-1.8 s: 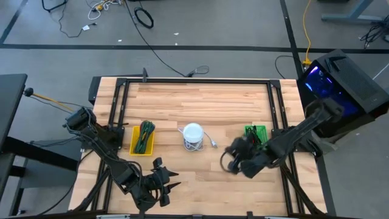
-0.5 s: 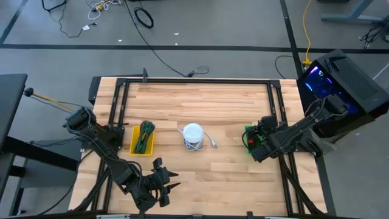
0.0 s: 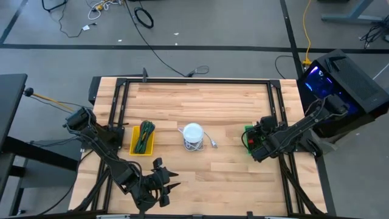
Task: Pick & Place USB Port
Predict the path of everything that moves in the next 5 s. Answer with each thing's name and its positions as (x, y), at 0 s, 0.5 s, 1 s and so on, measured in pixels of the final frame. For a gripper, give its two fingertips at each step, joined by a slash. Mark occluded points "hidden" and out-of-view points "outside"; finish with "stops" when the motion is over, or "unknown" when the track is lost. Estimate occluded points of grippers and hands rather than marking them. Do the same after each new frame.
robot's left gripper: (179, 175)/(180, 183) (179, 170)/(180, 178) (188, 145)/(191, 152) (192, 134)/(194, 142) (177, 120)/(179, 128) (150, 117)/(151, 125) (144, 118)/(145, 126) (148, 134)/(146, 141) (149, 141)/(147, 148) stops
robot's right gripper: (257, 122)/(261, 121) (238, 129)/(241, 127) (216, 168)/(215, 164) (216, 144)/(217, 142) (228, 136)/(228, 133) (246, 126)/(246, 124) (250, 127)/(250, 124) (248, 137)/(247, 135) (248, 137)/(247, 135) (247, 138)/(247, 135) (246, 134)/(246, 131)

